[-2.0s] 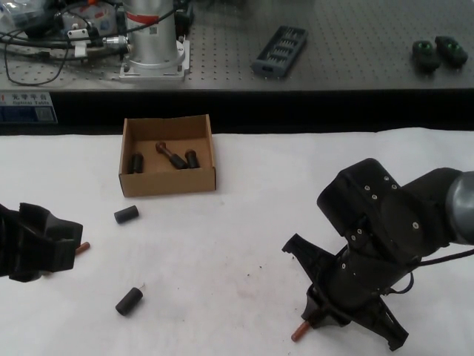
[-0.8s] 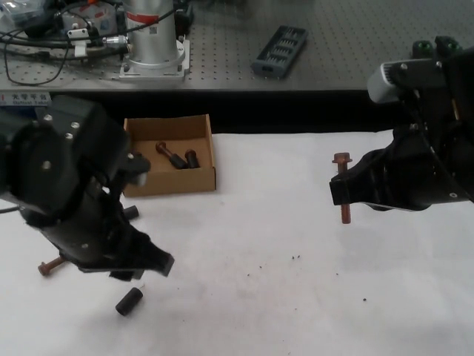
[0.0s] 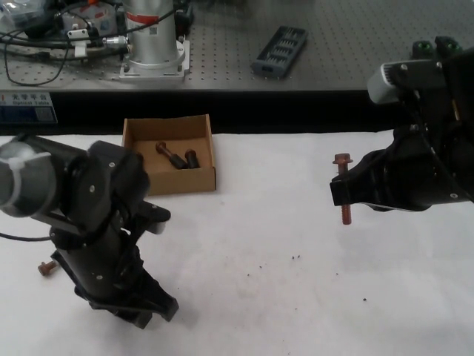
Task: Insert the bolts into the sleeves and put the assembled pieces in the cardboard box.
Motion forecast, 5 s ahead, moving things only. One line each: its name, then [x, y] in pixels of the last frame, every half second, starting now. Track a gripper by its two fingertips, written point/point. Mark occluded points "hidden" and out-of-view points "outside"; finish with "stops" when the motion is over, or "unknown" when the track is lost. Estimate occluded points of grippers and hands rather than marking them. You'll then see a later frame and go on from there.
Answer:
rusty bolt: [344, 188] [344, 189] [334, 172] [276, 147] [260, 140] [300, 137] [293, 149] [281, 169] [270, 184] [272, 179] [265, 179]
black sleeve: hidden hidden hidden [194, 189] [211, 236] [233, 194] [255, 240] [257, 244] [258, 243] [261, 235] [261, 235]
left gripper: [141, 325]/[116, 299] [137, 327]/[121, 311] [159, 305]/[146, 294] [210, 206]/[206, 200] [224, 251]/[220, 246] [244, 211]/[241, 206] [264, 260]/[261, 253] [266, 265]/[263, 257] [267, 263]/[264, 256] [270, 256]/[267, 249] [270, 254]/[267, 248]
right gripper: [338, 196]/[338, 187] [338, 197]/[338, 188] [327, 174]/[327, 167] [270, 147]/[270, 142] [254, 139]/[256, 133] [295, 136]/[297, 131] [289, 147]/[290, 142] [278, 168]/[280, 163] [266, 183]/[267, 178] [267, 179]/[269, 174] [261, 177]/[262, 172]

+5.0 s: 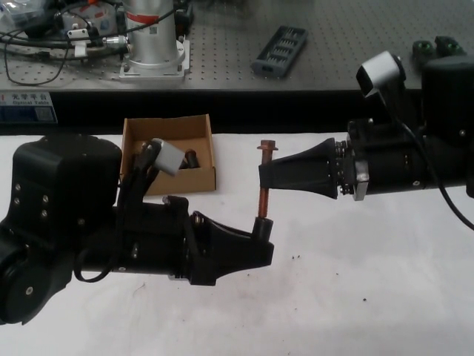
rusty bolt: [265, 179] [265, 162] [265, 152] [265, 156] [265, 164] [265, 171] [269, 171] [251, 133] [224, 102] [195, 86] [182, 117]
black sleeve: [261, 235] [258, 225] [256, 218] [255, 217] [257, 217] [258, 217] [264, 201] [248, 137] [223, 94] [195, 79] [182, 114]
left gripper: [270, 254]/[267, 248] [268, 245]/[265, 238] [266, 237]/[264, 231] [266, 235]/[263, 229] [267, 235]/[264, 229] [269, 235]/[266, 229] [276, 218]/[273, 213] [262, 154]/[259, 149] [238, 108]/[234, 103] [208, 89]/[204, 83] [188, 113]/[180, 100]
right gripper: [261, 177]/[262, 172] [260, 161]/[262, 156] [260, 151]/[262, 146] [261, 154]/[262, 150] [260, 162]/[262, 158] [260, 170]/[261, 165] [265, 170]/[266, 165] [267, 130]/[269, 133] [266, 131]/[269, 138] [263, 175]/[269, 182] [261, 187]/[267, 193]

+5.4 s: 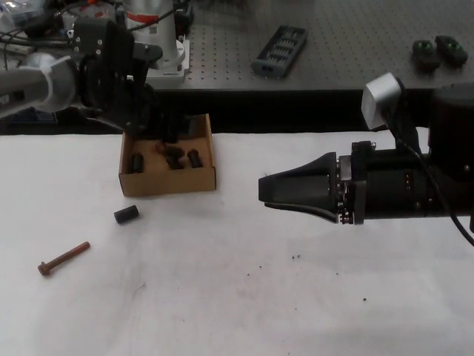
black sleeve: [174, 152] [181, 152] [184, 151] [184, 151] [184, 151] [184, 151] [184, 151] hidden hidden hidden [184, 151]
black sleeve: [126, 215] [126, 215] [126, 215] hidden hidden [129, 202] [167, 225] [186, 272] [198, 318] [200, 329] [200, 329]
assembled bolt and sleeve: [172, 159] [148, 164] [151, 164] [152, 164] [152, 164] [152, 164] hidden hidden hidden [152, 164] [152, 164]
left gripper: [173, 140]/[161, 122] [129, 161]/[117, 145] [120, 194]/[105, 178] [131, 224]/[113, 206] [136, 225]/[121, 209] [133, 208]/[123, 199] [172, 232]/[161, 222] [202, 253]/[177, 238] [207, 264]/[170, 243] [126, 257]/[95, 236] [79, 271]/[50, 254]
right gripper: [260, 189]/[265, 196] [260, 191]/[265, 198] [259, 193]/[264, 199] [259, 193]/[264, 200] [259, 194]/[264, 201] [259, 195]/[264, 202] [283, 162]/[287, 171] [292, 153]/[296, 162] [296, 151]/[300, 161] [296, 153]/[299, 163] [296, 154]/[299, 165]

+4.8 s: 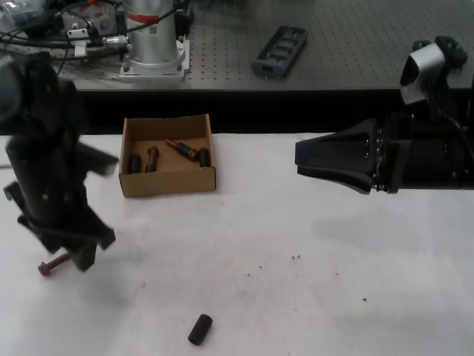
rusty bolt: [64, 259] [61, 256] [61, 258] [63, 270] [65, 278] [65, 279] [65, 280] [124, 290] [195, 298] [251, 284] [307, 270]
left gripper: [84, 268]/[53, 250] [72, 275]/[46, 259] [67, 275]/[45, 261] [59, 284]/[47, 276] [62, 290]/[49, 283] [74, 291]/[48, 280] [73, 294]/[48, 283] [128, 303]/[117, 293] [193, 307]/[198, 297] [238, 290]/[257, 274] [283, 273]/[315, 250]
right gripper: [296, 154]/[299, 164] [296, 154]/[298, 165] [297, 155]/[298, 167] [297, 156]/[298, 168] [297, 156]/[298, 168] [297, 156]/[298, 168] [297, 156]/[298, 168] [303, 152]/[304, 164] [311, 147]/[312, 159] [321, 144]/[323, 156] [332, 141]/[334, 154]

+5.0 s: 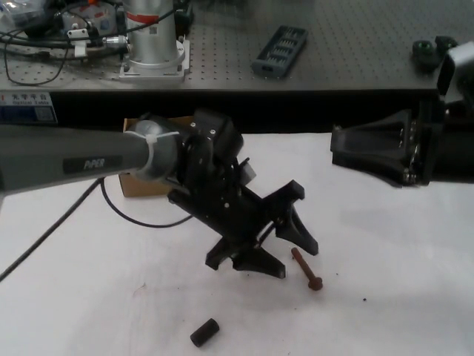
rusty bolt: [307, 270] [307, 270] [307, 270] [310, 270] [325, 273] [304, 265] [320, 322] hidden hidden hidden [315, 312]
left gripper: [283, 273]/[315, 250] [212, 205]/[233, 178] [142, 138]/[150, 107] [93, 91]/[92, 58] [89, 90]/[88, 58] [85, 92]/[84, 59] [85, 93]/[84, 60] [96, 106]/[94, 71] [113, 127]/[109, 87] [130, 148]/[124, 104] [126, 153]/[120, 108]
right gripper: [332, 141]/[334, 154] [323, 193]/[331, 195] [315, 246]/[328, 237] [310, 282]/[326, 267] [326, 283]/[333, 274] [310, 271]/[314, 262] [323, 322]/[325, 306] [324, 335]/[323, 313] [326, 344]/[322, 319] [329, 352]/[320, 324] [325, 327]/[313, 304]

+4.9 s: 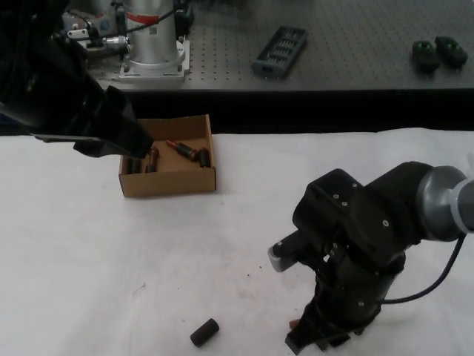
rusty bolt: [318, 316] [304, 295] [302, 294] [299, 292] [299, 292] [287, 287] [286, 286] [287, 286] [308, 278] [334, 267] [340, 248]
left gripper: [127, 152]/[121, 108] [122, 155]/[116, 111] [121, 156]/[115, 113] [119, 159]/[113, 116] [119, 159]/[113, 116] [117, 165]/[111, 121] [107, 161]/[102, 114] [104, 160]/[100, 113] [108, 164]/[103, 118] [112, 168]/[107, 124] [135, 237]/[148, 196]
right gripper: [325, 334]/[315, 309] [324, 295]/[305, 280] [326, 306]/[301, 298] [312, 287]/[290, 274] [320, 296]/[298, 283] [287, 300]/[273, 291] [288, 298]/[274, 289] [294, 291]/[280, 282] [312, 279]/[304, 270] [334, 266]/[332, 258] [336, 247]/[339, 239]

